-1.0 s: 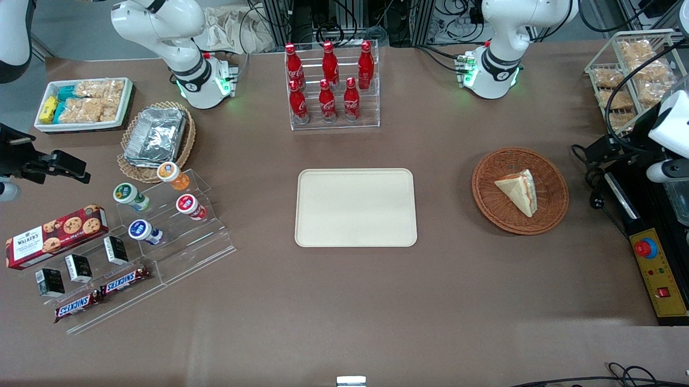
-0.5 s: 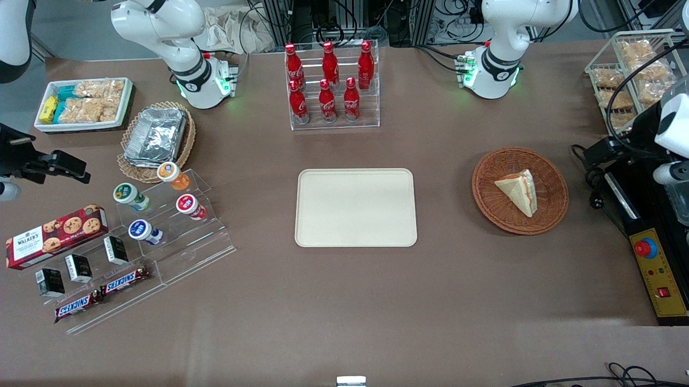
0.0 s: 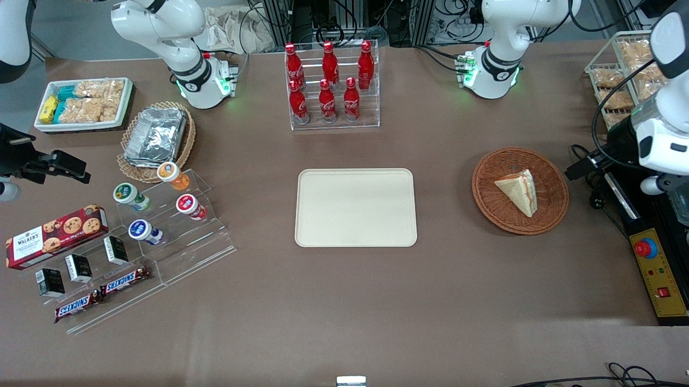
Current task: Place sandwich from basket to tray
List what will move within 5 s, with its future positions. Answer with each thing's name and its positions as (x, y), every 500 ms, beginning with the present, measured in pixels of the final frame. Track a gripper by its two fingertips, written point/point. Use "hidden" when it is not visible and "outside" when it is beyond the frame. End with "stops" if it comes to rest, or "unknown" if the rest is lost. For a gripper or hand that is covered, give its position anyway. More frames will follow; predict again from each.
triangular sandwich: (520, 191) (520, 191) (520, 191) (520, 191) (520, 191) (520, 191) (521, 191) (530, 188) (546, 173) (549, 151) (478, 154)
gripper: (569, 177)/(601, 159) (543, 179)/(567, 159) (532, 182)/(553, 163) (520, 185)/(539, 167) (515, 191)/(533, 173) (512, 193)/(526, 179) (515, 191)/(522, 184) (523, 187)/(528, 182) (549, 171)/(556, 167) (542, 142)/(552, 139) (468, 142)/(478, 139)

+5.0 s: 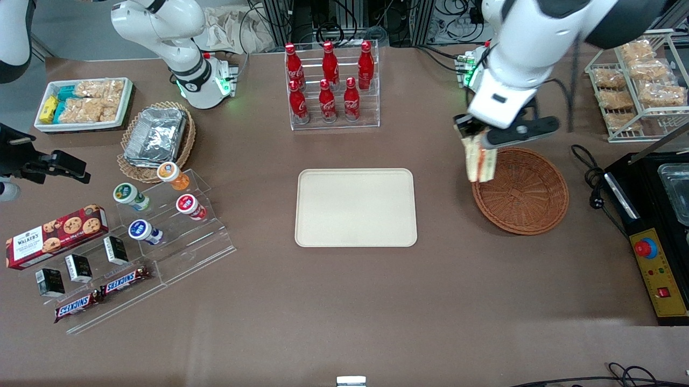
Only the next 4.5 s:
triangular sandwich: (479, 154) (423, 195) (407, 211) (399, 214) stops
gripper: (469, 141)/(479, 139) (417, 177)/(426, 176) (403, 197)/(411, 197) (395, 203)/(403, 203) (393, 206)/(400, 206) (385, 207)/(409, 207) (381, 213)/(410, 211) (399, 207)/(432, 194) (468, 173)/(500, 151) (535, 168)/(575, 157)

